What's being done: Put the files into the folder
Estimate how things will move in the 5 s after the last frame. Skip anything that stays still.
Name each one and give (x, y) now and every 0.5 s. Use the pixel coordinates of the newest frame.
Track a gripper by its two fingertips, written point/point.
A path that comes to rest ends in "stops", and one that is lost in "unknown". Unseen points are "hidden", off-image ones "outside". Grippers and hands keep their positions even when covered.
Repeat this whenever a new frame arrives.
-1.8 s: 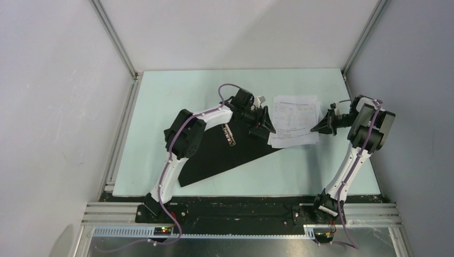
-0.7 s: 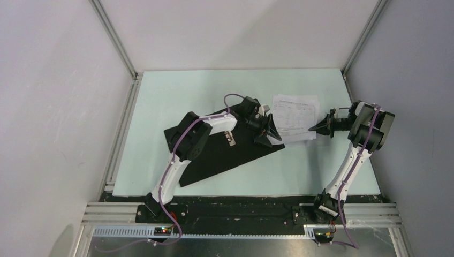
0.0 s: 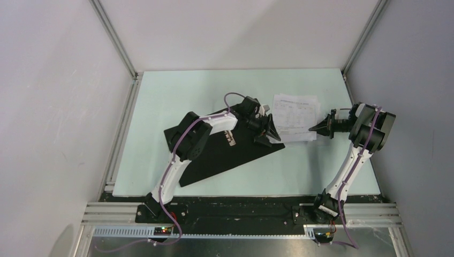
paper sheet with printed table: (294, 121) (295, 122) (296, 122) (296, 118) (293, 113) (292, 115) (291, 117) (290, 118) (288, 119) (287, 119) (284, 121)
robot's left gripper: (272, 145)/(280, 140) (274, 141)/(281, 135) (274, 140)/(277, 137) (276, 134)/(276, 134) (273, 122)/(273, 122) (272, 122)/(272, 122) (274, 124)/(274, 124) (275, 123)/(275, 123) (275, 121)/(275, 121) (272, 126)/(272, 126) (270, 131)/(270, 131)
robot's right gripper: (309, 130)/(309, 130) (310, 133)/(310, 133) (309, 132)/(310, 136) (314, 136)/(321, 148) (309, 130)/(315, 143) (297, 126)/(301, 142) (293, 122)/(300, 138) (288, 129)/(297, 145) (289, 134)/(298, 151) (295, 120)/(300, 137) (292, 121)/(295, 136)

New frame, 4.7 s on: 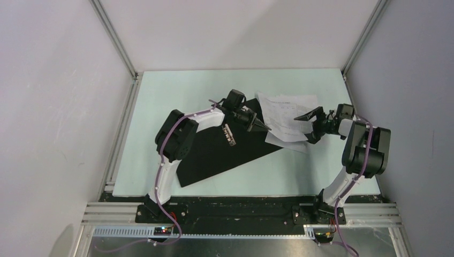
paper sheet with printed table: (286, 119) (283, 121) (281, 122) (282, 121) (279, 113) (268, 110) (267, 113) (267, 116) (263, 117) (259, 121) (257, 126)
robot's left gripper: (271, 130)/(271, 130) (268, 135)/(268, 135) (265, 138)/(265, 137) (250, 136)/(260, 122) (202, 113)/(218, 110) (151, 158)/(167, 147) (168, 167)/(176, 159) (176, 152)/(176, 152) (166, 135)/(166, 135) (162, 126)/(162, 126) (168, 126)/(168, 126)
robot's right gripper: (295, 119)/(298, 135) (293, 120)/(295, 132) (294, 120)/(294, 122) (293, 117)/(293, 117) (282, 107)/(282, 107) (271, 102)/(271, 102) (269, 105)/(269, 105) (268, 108)/(268, 108) (267, 114)/(267, 114) (267, 108)/(267, 108) (269, 121)/(269, 121)

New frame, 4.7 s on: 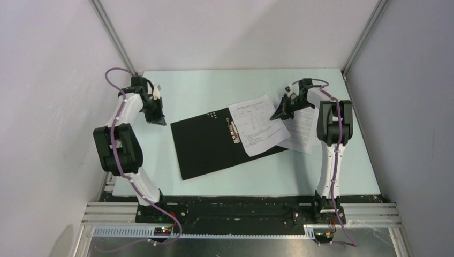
robot's left gripper: (165, 124)/(165, 124) (167, 126)/(167, 126) (167, 127)/(167, 127) (167, 127)/(167, 127) (170, 125)/(170, 125) (192, 105)/(201, 105) (254, 96)/(268, 97) (275, 105)/(288, 103) (278, 110)/(291, 107) (275, 115)/(289, 111) (277, 117)/(288, 113)
robot's right gripper: (270, 119)/(270, 119) (267, 121)/(267, 121) (267, 123)/(267, 123) (265, 124)/(267, 126) (267, 118)/(282, 126) (296, 108)/(310, 115) (317, 123)/(330, 133) (316, 122)/(328, 133) (312, 121)/(324, 131) (310, 121)/(321, 132) (304, 116)/(314, 127)

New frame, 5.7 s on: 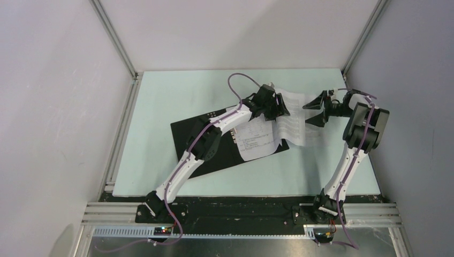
robot's right gripper: (303, 108)/(305, 121) (299, 111)/(302, 123) (297, 118)/(304, 131) (295, 111)/(297, 125) (300, 117)/(305, 130) (305, 130)/(312, 145) (295, 126)/(301, 144) (297, 125)/(304, 143) (301, 116)/(305, 132) (299, 110)/(302, 124) (299, 108)/(303, 120)

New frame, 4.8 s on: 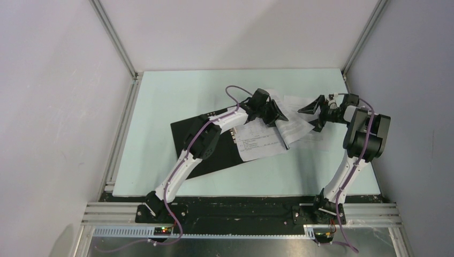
paper sheet with dense text: (289, 118) (288, 120) (288, 119) (287, 118) (287, 117) (287, 116) (287, 116) (287, 116) (288, 119) (295, 119) (281, 114)
robot's left gripper: (282, 124)/(287, 120) (283, 126)/(288, 122) (287, 123)/(292, 119) (288, 123)/(295, 119) (284, 126)/(293, 121) (286, 124)/(295, 119) (285, 122)/(296, 115) (287, 121)/(297, 115) (293, 125)/(303, 120) (284, 123)/(295, 119) (248, 77)/(258, 72)
robot's right gripper: (299, 111)/(303, 124) (294, 113)/(298, 124) (294, 115)/(297, 126) (291, 114)/(293, 124) (293, 116)/(293, 121) (289, 116)/(290, 119) (291, 113)/(291, 116) (292, 107)/(291, 112) (289, 108)/(289, 112) (295, 113)/(295, 113) (290, 105)/(290, 105)

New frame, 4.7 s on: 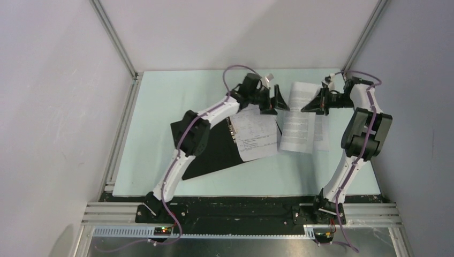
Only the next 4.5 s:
paper sheet with dense text: (299, 118) (270, 112) (253, 117) (264, 126) (258, 128) stops
robot's left gripper: (277, 113)/(288, 109) (229, 70)/(240, 65) (201, 102)/(215, 98) (194, 113)/(210, 110) (197, 119)/(213, 117) (198, 119)/(214, 117) (199, 120)/(214, 118) (199, 120)/(215, 118) (198, 114)/(214, 112) (239, 83)/(255, 84)
robot's right gripper: (301, 111)/(301, 111) (273, 103)/(273, 103) (264, 108)/(264, 108) (271, 118)/(271, 118) (265, 120)/(265, 120) (263, 120)/(263, 120) (262, 120)/(263, 120) (259, 119)/(268, 119) (263, 112)/(279, 109) (314, 103)/(330, 107)

